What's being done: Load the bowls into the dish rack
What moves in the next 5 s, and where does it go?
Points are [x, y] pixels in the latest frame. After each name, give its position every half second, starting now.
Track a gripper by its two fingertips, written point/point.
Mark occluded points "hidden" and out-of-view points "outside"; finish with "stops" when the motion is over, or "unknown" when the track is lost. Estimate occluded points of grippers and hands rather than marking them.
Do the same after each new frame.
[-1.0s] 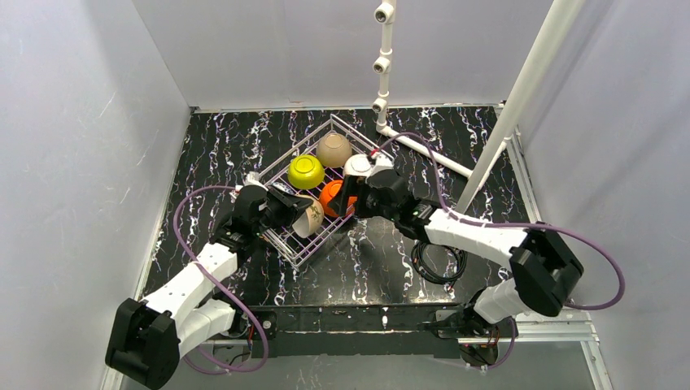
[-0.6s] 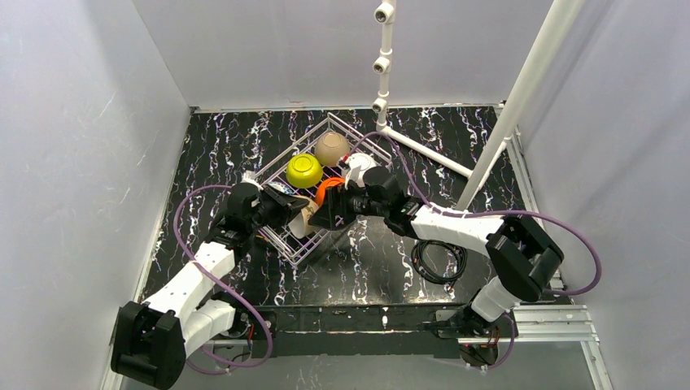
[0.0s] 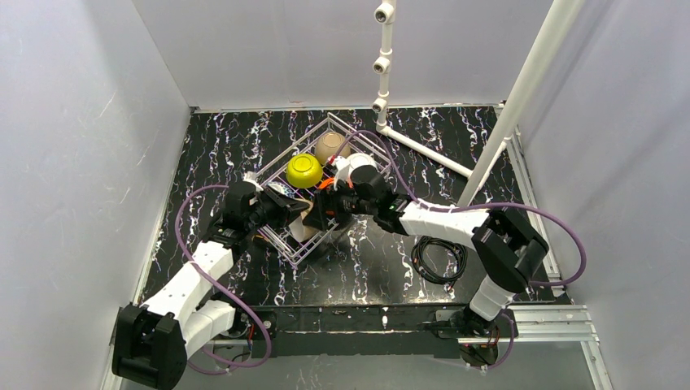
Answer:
beige patterned bowl: [305, 222] [305, 222] [304, 220] [305, 217] [306, 212] [307, 207] [304, 210] [300, 214] [299, 220] [302, 223] [305, 221]
robot's left gripper: [309, 206]/[309, 205] [307, 205]/[307, 204] [307, 204]/[307, 203] [305, 205]/[308, 198] [283, 210]/[295, 195] [245, 216]/[267, 197] [239, 220]/[263, 202] [238, 222]/[262, 202] [236, 222]/[261, 202] [235, 222]/[259, 203] [230, 214]/[259, 199]
robot's right gripper: [303, 221]/[321, 208] [298, 219]/[319, 209] [298, 218]/[317, 212] [299, 218]/[319, 209] [303, 215]/[323, 202] [302, 217]/[318, 197] [301, 220]/[315, 197] [298, 225]/[311, 199] [295, 234]/[307, 205] [294, 238]/[306, 208] [288, 212]/[310, 185]

